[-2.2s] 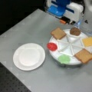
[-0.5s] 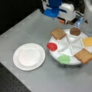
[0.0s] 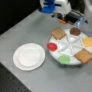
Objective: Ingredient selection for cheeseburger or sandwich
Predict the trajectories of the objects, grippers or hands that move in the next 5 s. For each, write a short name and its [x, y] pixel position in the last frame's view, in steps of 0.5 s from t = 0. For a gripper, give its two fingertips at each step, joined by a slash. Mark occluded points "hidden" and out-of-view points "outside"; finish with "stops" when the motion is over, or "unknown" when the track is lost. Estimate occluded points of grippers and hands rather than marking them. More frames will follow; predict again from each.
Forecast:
gripper: [54, 17]/[63, 19] [52, 17]/[60, 16] [54, 18]/[61, 15] [55, 19]/[60, 15] [55, 22]/[60, 17] [54, 26]/[59, 21] [54, 29]/[58, 24] [53, 31]/[57, 26] [54, 32]/[58, 27] [55, 34]/[59, 28] [55, 34]/[59, 28]

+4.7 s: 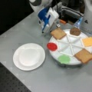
light brown bread slice: [58, 33] [58, 33] [58, 33] [58, 33] [58, 33] [58, 33] [58, 33] [55, 30] [50, 26] [44, 28] [38, 31]
gripper: [55, 34]/[59, 28] [55, 34]/[59, 28] [55, 34]/[59, 28] [55, 34]/[59, 28] [56, 33]/[59, 29] [57, 31]/[57, 30] [56, 31]/[57, 30] [53, 28]/[54, 27] [48, 24]/[49, 23] [45, 24]/[46, 23] [36, 28]/[37, 27]

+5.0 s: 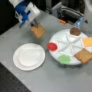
light brown bread slice: [38, 31] [34, 36] [30, 40] [29, 46] [29, 52] [29, 52] [29, 53] [28, 53] [29, 56] [29, 58] [29, 58]
gripper: [36, 28]/[37, 27] [29, 31]/[30, 31] [28, 38]/[29, 37] [28, 43]/[29, 43] [27, 49]/[28, 49] [27, 50]/[28, 50] [27, 50]/[28, 50] [27, 50]/[28, 50] [27, 50]/[28, 50] [24, 50]/[30, 49] [23, 48]/[30, 47]

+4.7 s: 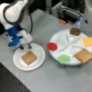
gripper: [24, 50]/[30, 49] [23, 47]/[29, 46] [24, 43]/[30, 42] [26, 39]/[34, 39] [33, 33]/[41, 34] [45, 30]/[54, 33] [55, 27]/[65, 32] [62, 30]/[73, 35] [66, 34]/[77, 40] [66, 35]/[77, 41] [68, 37]/[78, 43]

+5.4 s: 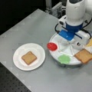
light brown bread slice: [84, 56] [84, 56] [84, 56] [84, 56] [84, 56] [84, 56] [84, 56] [85, 56] [86, 55] [87, 54] [87, 53]
red tomato slice: [52, 47] [52, 47] [52, 47] [52, 47] [52, 47] [52, 47] [52, 47] [52, 47] [52, 48] [53, 49] [54, 51]
green lettuce leaf: [64, 59] [64, 59] [64, 59] [64, 59] [64, 59] [64, 59] [64, 59] [65, 59] [66, 59] [68, 60] [70, 60]
yellow cheese slice: [88, 42] [88, 42] [88, 42] [88, 42] [88, 42] [88, 42] [88, 42] [88, 41] [88, 40] [87, 39] [86, 37]
gripper: [68, 38]/[78, 44] [67, 39]/[77, 46] [67, 40]/[77, 46] [66, 40]/[76, 46] [66, 41]/[76, 47] [66, 41]/[75, 48] [65, 42]/[75, 48] [65, 42]/[75, 48] [65, 42]/[75, 48] [64, 42]/[75, 47] [64, 43]/[76, 47]

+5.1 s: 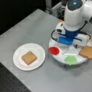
light brown bread slice: [88, 52] [88, 52] [89, 51] [89, 48] [89, 45] [89, 43] [89, 43] [89, 42] [89, 42] [89, 42] [88, 41]
red tomato slice: [54, 51] [54, 52] [55, 53] [57, 55] [61, 57] [63, 59] [64, 59] [64, 59] [65, 59] [65, 59] [66, 59]
green lettuce leaf: [71, 60] [72, 60] [74, 60] [77, 60] [81, 59] [84, 57] [84, 57] [85, 57] [85, 57] [85, 56] [86, 56]
brown burger patty: hidden hidden hidden hidden hidden [59, 33] [59, 33] [58, 33] [58, 34] [58, 34] [57, 34]
gripper: [64, 43]/[76, 47] [64, 43]/[76, 47] [64, 44]/[76, 47] [64, 45]/[77, 46] [64, 46]/[77, 46] [64, 47]/[76, 45] [64, 47]/[76, 45] [64, 47]/[76, 45] [63, 47]/[75, 45] [64, 48]/[75, 45] [64, 48]/[75, 45]

